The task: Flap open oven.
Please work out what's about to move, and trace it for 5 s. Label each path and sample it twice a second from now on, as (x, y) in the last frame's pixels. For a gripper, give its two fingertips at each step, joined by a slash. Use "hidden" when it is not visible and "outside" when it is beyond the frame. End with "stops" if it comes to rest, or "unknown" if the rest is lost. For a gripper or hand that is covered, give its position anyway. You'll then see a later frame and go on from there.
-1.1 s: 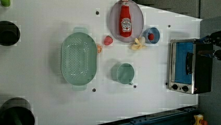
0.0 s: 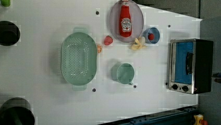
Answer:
blue toaster oven door with black handle: (184, 63) (184, 63) (184, 63) (184, 63) (184, 63) (184, 63) (184, 63) (184, 63) (181, 63) (173, 62) (166, 62)
robot gripper: (212, 75)/(214, 80) (203, 75)/(204, 78) (199, 69)/(200, 71) (196, 65)/(196, 67) (194, 64)/(194, 65) (191, 64)/(191, 66) (189, 63)/(189, 65) (188, 62)/(188, 64) (182, 61)/(182, 63) (169, 61)/(169, 63) (158, 63)/(158, 65)

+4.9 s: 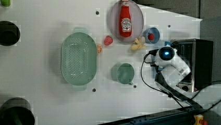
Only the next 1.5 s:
robot gripper: (159, 63)/(159, 65) (155, 62)/(155, 64) (153, 53)/(154, 56) (161, 45)/(164, 48)

